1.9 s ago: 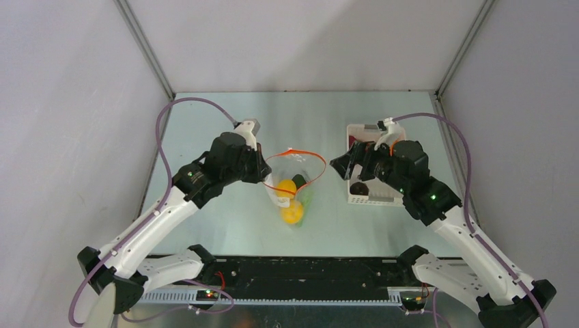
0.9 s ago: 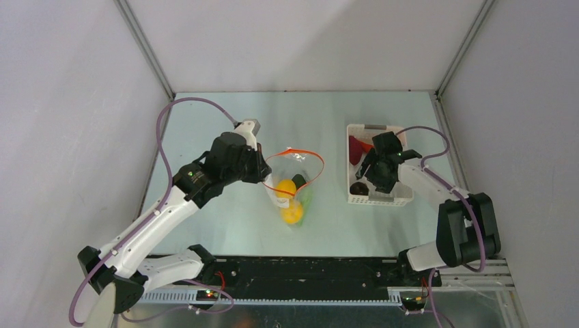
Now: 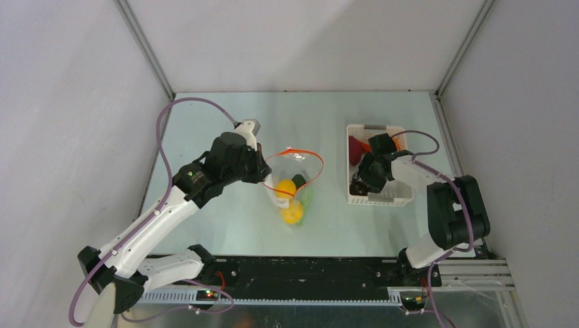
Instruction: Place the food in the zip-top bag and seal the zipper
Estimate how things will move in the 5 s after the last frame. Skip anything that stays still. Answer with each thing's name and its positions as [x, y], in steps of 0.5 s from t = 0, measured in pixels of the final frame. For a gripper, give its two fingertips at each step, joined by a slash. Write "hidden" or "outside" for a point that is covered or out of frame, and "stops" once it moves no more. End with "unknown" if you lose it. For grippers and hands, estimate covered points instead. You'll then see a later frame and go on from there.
dark round fruit: [359, 188] [372, 179] [364, 180] [335, 197] [322, 203] hidden hidden hidden hidden [324, 183] [304, 181]
right gripper: [353, 182]/[366, 192] [368, 170]/[379, 182] [360, 157]/[373, 171] [334, 149]/[348, 165] [319, 174]/[332, 191] [306, 201]/[323, 219] [299, 205]/[319, 224] [302, 200]/[322, 220] [315, 194]/[333, 213] [315, 187]/[332, 205] [290, 178]/[308, 198]

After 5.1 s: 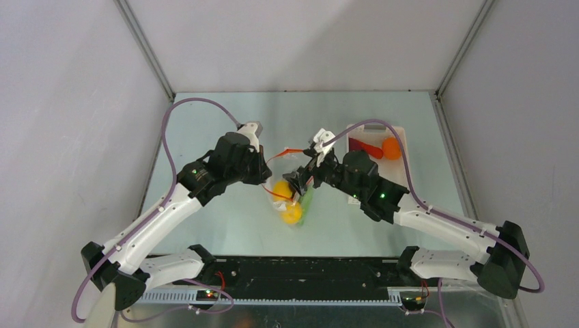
round orange fruit: [391, 148] hidden [391, 148] [392, 150] [392, 151] [384, 142] [342, 136] [296, 154] [290, 168] [286, 188] [286, 194]
right gripper: [283, 176]/[300, 196] [345, 141]/[351, 158] [373, 149]/[394, 158] [379, 148]/[399, 154] [380, 148]/[399, 154] [374, 142]/[391, 151] [339, 139]/[354, 151] [296, 158]/[309, 167] [287, 169]/[301, 180] [289, 168]/[306, 185] [332, 141]/[344, 158]

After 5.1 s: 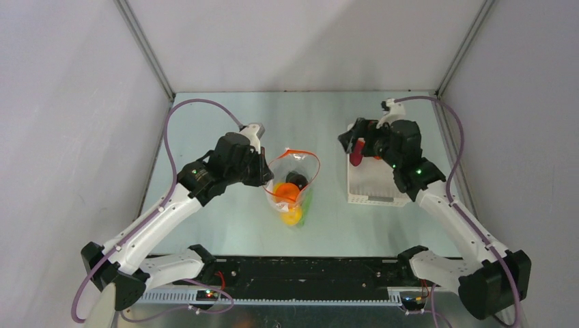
orange-red carrot: [367, 149] [367, 149] [366, 149] [364, 150] [366, 148] [369, 141] [354, 139] [320, 140] [283, 161] [285, 174] [290, 178]
right gripper: [338, 138]/[349, 154] [358, 140]/[363, 156] [362, 143]/[367, 160] [355, 146]/[365, 165] [361, 146]/[369, 161] [369, 140]/[377, 156] [358, 143]/[367, 159] [321, 158]/[336, 166] [288, 176]/[302, 185] [295, 182]/[308, 195] [299, 172]/[314, 189]

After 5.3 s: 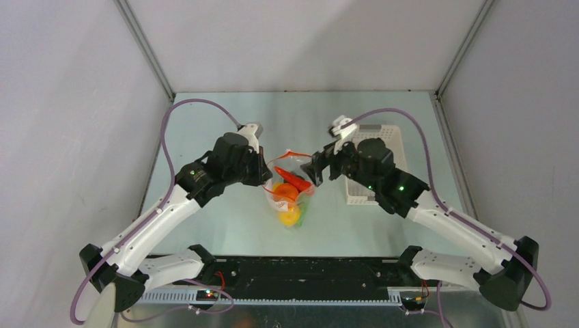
purple sweet potato: hidden [350, 153] [350, 153] [350, 153] [350, 153] [352, 155] [355, 158] [355, 158] [362, 151] [357, 143] [323, 148]
right gripper: [301, 167]/[317, 186] [344, 146]/[359, 159] [356, 150]/[373, 160] [351, 151]/[367, 162] [349, 149]/[363, 156] [350, 150]/[364, 156] [351, 151]/[365, 156] [350, 153]/[363, 157] [357, 145]/[369, 151] [351, 138]/[362, 150] [316, 146]/[328, 163]

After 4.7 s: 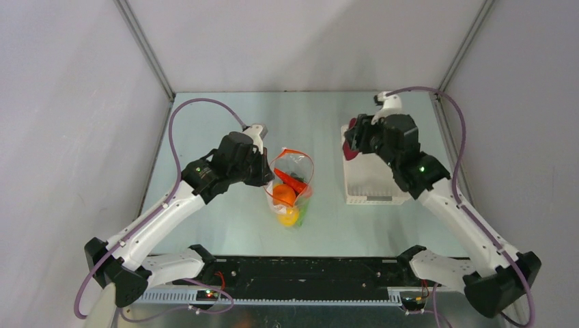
clear zip-top bag with orange zipper: [290, 187] [290, 187] [290, 187] [290, 187] [290, 187] [291, 187] [291, 184] [300, 190] [304, 191] [307, 190] [309, 190]
round orange fruit: [283, 196] [283, 196] [284, 195] [284, 194] [283, 193] [287, 194] [294, 193] [304, 194] [307, 196] stops
orange-red carrot: [291, 181] [291, 183] [291, 183] [291, 182] [291, 180] [295, 179] hidden hidden hidden [301, 186] [303, 186]
purple sweet potato: [352, 140] [307, 153] [301, 166] [296, 179] [293, 180] [298, 179] [294, 176] hidden [296, 188] [298, 188] [300, 192]
yellow lemon: hidden hidden hidden hidden hidden hidden [280, 197] [290, 206] stops
yellow lemon: [288, 216] [288, 216] [288, 216] [288, 216] [287, 215] [287, 215] [302, 210] [314, 204] [317, 203] stops
dark green avocado: hidden hidden hidden hidden hidden [287, 178] hidden [273, 206] [273, 206] [275, 200] [277, 199]
left gripper: [273, 175]/[271, 179] [275, 176]/[272, 180] [274, 175]/[271, 179] [273, 174]/[271, 178] [272, 171]/[269, 176] [277, 172]/[274, 177] [287, 171]/[284, 177] [309, 178]/[304, 186] [292, 173]/[281, 195] [265, 184]/[280, 203] [266, 180]/[282, 194]
right gripper: [346, 135]/[356, 151] [299, 152]/[313, 169] [287, 162]/[301, 180] [276, 171]/[289, 191] [304, 165]/[311, 183] [309, 167]/[314, 175] [288, 159]/[292, 164] [297, 164]/[301, 168] [297, 167]/[301, 170] [299, 166]/[304, 169] [302, 166]/[306, 169]

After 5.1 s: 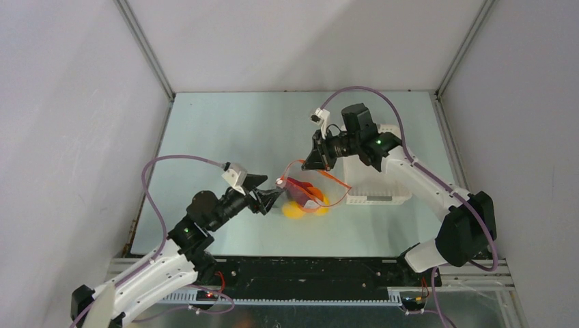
clear zip-top bag with orange zipper: [309, 189] [308, 188] [307, 187] [301, 184] [305, 191] [307, 199] [308, 205] stops
purple sweet potato: [300, 193] [298, 192] [291, 190] [285, 186] [291, 194] [296, 204] [298, 206] stops
yellow lemon: [293, 209] [293, 208] [293, 207] [287, 205] [294, 212] [301, 219] [304, 223] stops
dark green avocado: [278, 199] [277, 198] [274, 198] [265, 199] [272, 208] [279, 220] [283, 227] stops
left gripper: [268, 178]/[282, 191] [277, 174]/[286, 184] [279, 173]/[281, 177] [281, 169]/[282, 172] [287, 177]/[288, 181] [288, 189]/[289, 192] [283, 192]/[287, 202] [280, 189]/[289, 205] [285, 192]/[290, 200] [287, 195]/[289, 199] [286, 198]/[287, 201]
right gripper: [302, 166]/[307, 169] [301, 166]/[306, 167] [303, 160]/[308, 162] [308, 174]/[333, 179] [298, 190]/[324, 196] [300, 193]/[319, 197] [300, 189]/[305, 192] [300, 191]/[304, 193] [299, 191]/[304, 194] [296, 193]/[301, 196] [287, 196]/[293, 200]

